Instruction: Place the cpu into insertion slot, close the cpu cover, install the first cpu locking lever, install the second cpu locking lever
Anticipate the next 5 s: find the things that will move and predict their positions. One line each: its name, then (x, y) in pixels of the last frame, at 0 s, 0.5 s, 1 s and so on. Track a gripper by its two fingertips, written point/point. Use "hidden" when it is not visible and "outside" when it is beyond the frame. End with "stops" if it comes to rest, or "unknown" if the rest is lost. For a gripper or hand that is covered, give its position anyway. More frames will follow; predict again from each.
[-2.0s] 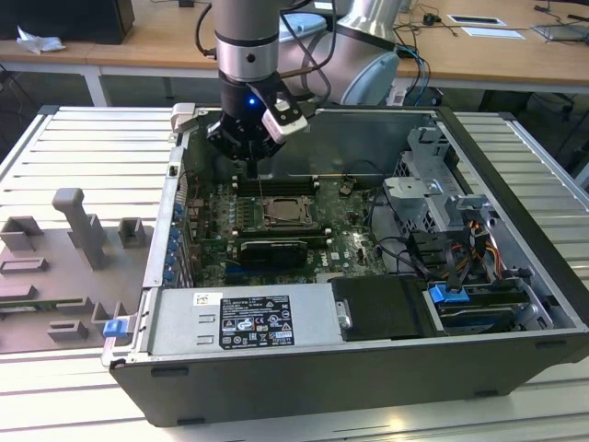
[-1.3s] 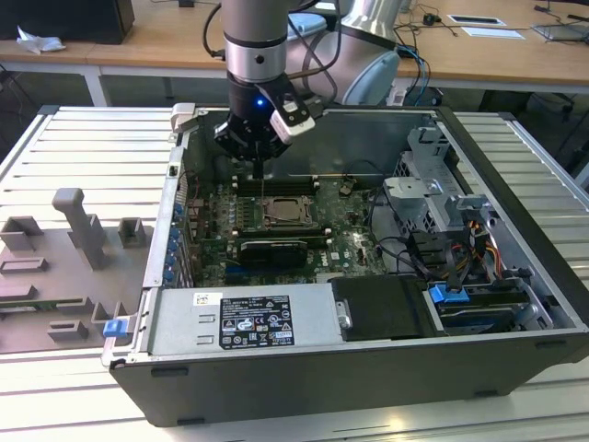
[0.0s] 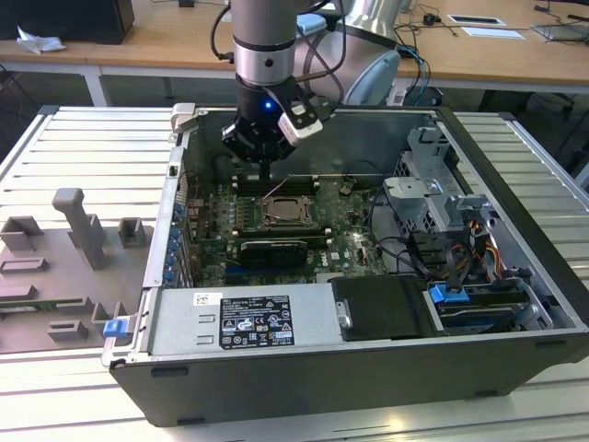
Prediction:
gripper: (266, 180)/(265, 180) (268, 181)/(268, 181) (271, 182)/(270, 182) (281, 184)/(281, 184) (286, 186)/(286, 186) (290, 188)/(289, 188) (291, 191)/(291, 191) (293, 194)/(293, 194) stops

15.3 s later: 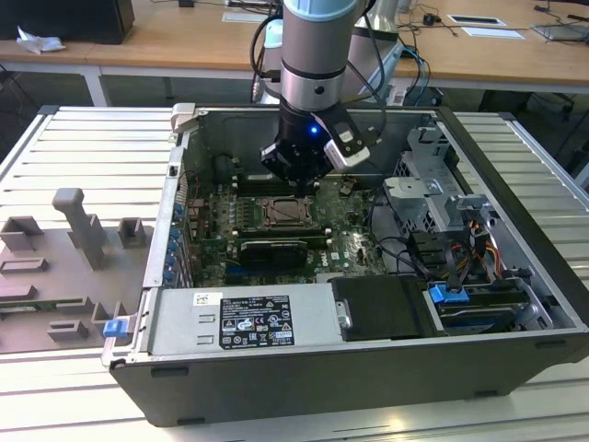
gripper: (300, 197)/(300, 197) (300, 198)/(300, 198) (300, 198)/(300, 198) (300, 199)/(300, 199) (301, 200)/(300, 200) (301, 200)/(300, 201) (301, 201)/(300, 201) (301, 202)/(301, 202) (301, 204)/(301, 204) (302, 206)/(301, 206) (302, 209)/(302, 209)

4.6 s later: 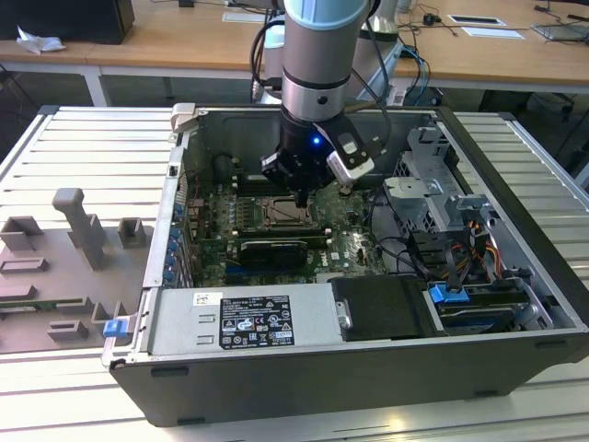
gripper: (302, 207)/(301, 207) (302, 210)/(302, 210) (303, 213)/(302, 213) (303, 216)/(303, 216) (303, 218)/(303, 218) (298, 220)/(298, 220) (282, 221)/(282, 221) (278, 225)/(278, 225) (272, 228)/(272, 228) (267, 228)/(267, 228) (266, 229)/(266, 229)

